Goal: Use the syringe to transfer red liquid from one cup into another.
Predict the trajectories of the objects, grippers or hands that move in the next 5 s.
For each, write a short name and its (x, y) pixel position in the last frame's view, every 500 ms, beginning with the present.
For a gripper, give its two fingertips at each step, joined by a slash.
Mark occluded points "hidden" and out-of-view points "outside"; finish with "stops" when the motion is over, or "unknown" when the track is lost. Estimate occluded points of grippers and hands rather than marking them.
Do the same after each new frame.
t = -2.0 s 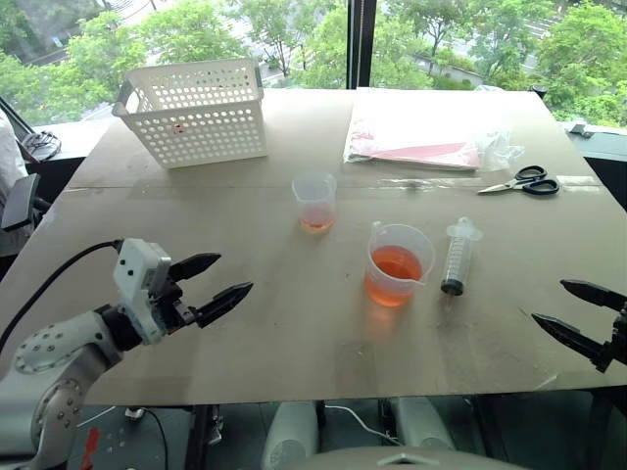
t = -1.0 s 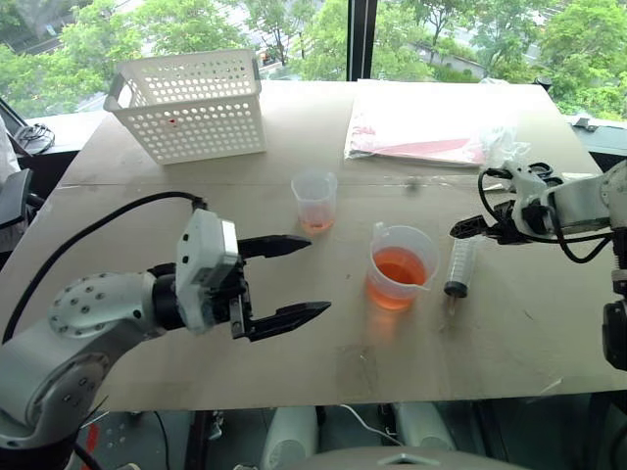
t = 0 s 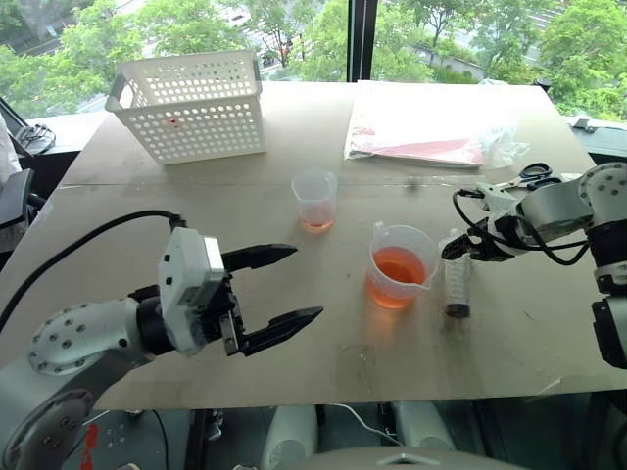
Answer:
clear plastic syringe: (457, 277) (487, 269) (489, 275) (467, 110) (449, 188) (398, 228) (397, 223) (402, 220) (407, 215) (406, 211) (401, 209)
left gripper: (298, 249)/(324, 308) (300, 243)/(325, 303) (302, 239)/(326, 298) (275, 204)/(310, 249) (287, 153)/(319, 195) (360, 118)/(383, 167) (390, 143)/(399, 184) (412, 160)/(408, 177) (419, 160)/(413, 171) (416, 150)/(412, 164) (407, 132)/(409, 157)
right gripper: (466, 255)/(441, 257) (477, 244)/(458, 257) (482, 254)/(462, 267) (470, 86)/(443, 101) (454, 172)/(428, 182) (400, 211)/(375, 233) (400, 206)/(375, 223) (406, 204)/(380, 221) (411, 201)/(385, 219) (409, 201)/(383, 219) (405, 201)/(377, 218)

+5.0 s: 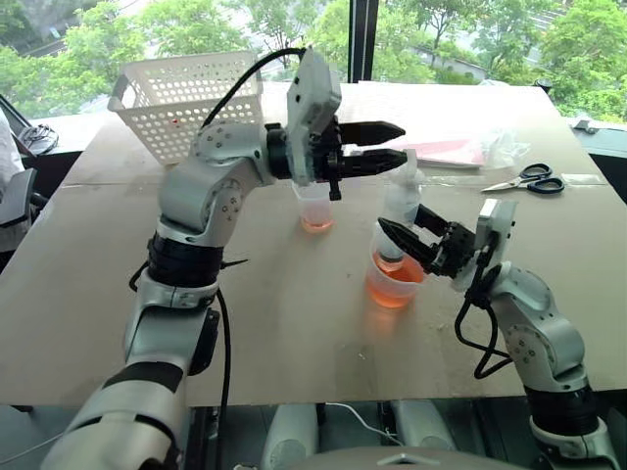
clear plastic syringe: (401, 209) (435, 165) (440, 165) (344, 86) (305, 108) (290, 112) (281, 102) (282, 108) (283, 113) (289, 118) (285, 134)
left gripper: (407, 132)/(409, 157) (359, 110)/(380, 145) (326, 106)/(354, 129) (239, 96)/(274, 110) (217, 72)/(256, 99) (231, 49)/(264, 85) (235, 22)/(263, 64) (240, 17)/(264, 61) (244, 11)/(265, 58) (273, 33)/(282, 56) (280, 65)/(284, 74)
right gripper: (405, 201)/(377, 218) (440, 160)/(407, 174) (446, 158)/(412, 172) (351, 77)/(317, 87) (313, 98)/(284, 113) (298, 101)/(271, 117) (290, 90)/(260, 107) (290, 94)/(261, 113) (290, 98)/(262, 118) (295, 102)/(269, 123) (290, 115)/(264, 137)

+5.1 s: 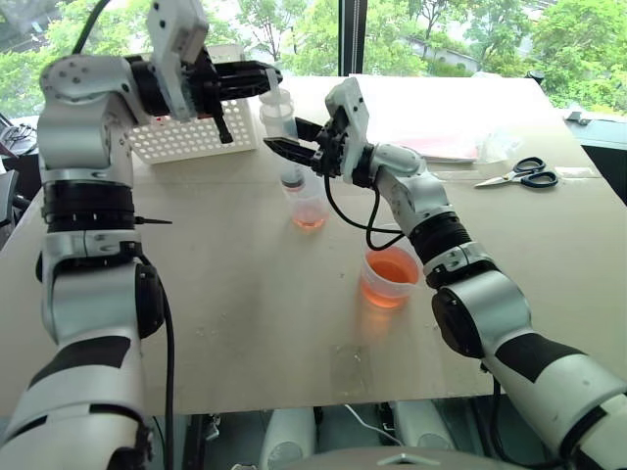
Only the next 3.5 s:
clear plastic syringe: (283, 138) (290, 149) (296, 128) (300, 100) (292, 102) (363, 108) (519, 143) (515, 279)
left gripper: (279, 70)/(283, 78) (285, 91)/(287, 98) (281, 73)/(292, 91) (269, 58)/(295, 89) (267, 74)/(299, 98) (279, 85)/(309, 109) (289, 142)/(311, 169) (316, 262)/(327, 316)
right gripper: (288, 118)/(263, 140) (293, 125)/(269, 148) (300, 105)/(276, 127) (306, 78)/(281, 99) (299, 80)/(275, 105) (369, 88)/(345, 112) (520, 125)/(494, 142) (511, 255)/(490, 270)

